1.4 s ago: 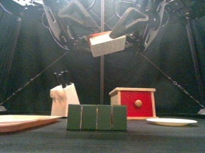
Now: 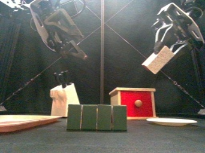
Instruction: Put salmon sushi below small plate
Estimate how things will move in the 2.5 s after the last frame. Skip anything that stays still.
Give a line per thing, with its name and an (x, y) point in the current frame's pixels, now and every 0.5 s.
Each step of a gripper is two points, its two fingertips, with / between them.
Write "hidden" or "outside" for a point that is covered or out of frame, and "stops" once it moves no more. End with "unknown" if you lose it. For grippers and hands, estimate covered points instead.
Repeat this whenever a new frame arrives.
toy salmon sushi: (158, 60) (166, 59) (180, 67) (185, 83) (186, 100) (187, 117)
left gripper: (83, 38)/(86, 58) (83, 39)/(86, 58) (81, 40)/(85, 60) (80, 42)/(84, 61) (80, 43)/(83, 62) (79, 44)/(83, 62)
right gripper: (156, 53)/(167, 58) (167, 50)/(175, 58) (187, 60)/(182, 64) (195, 75)/(183, 77) (199, 90)/(184, 92) (204, 105)/(184, 107)

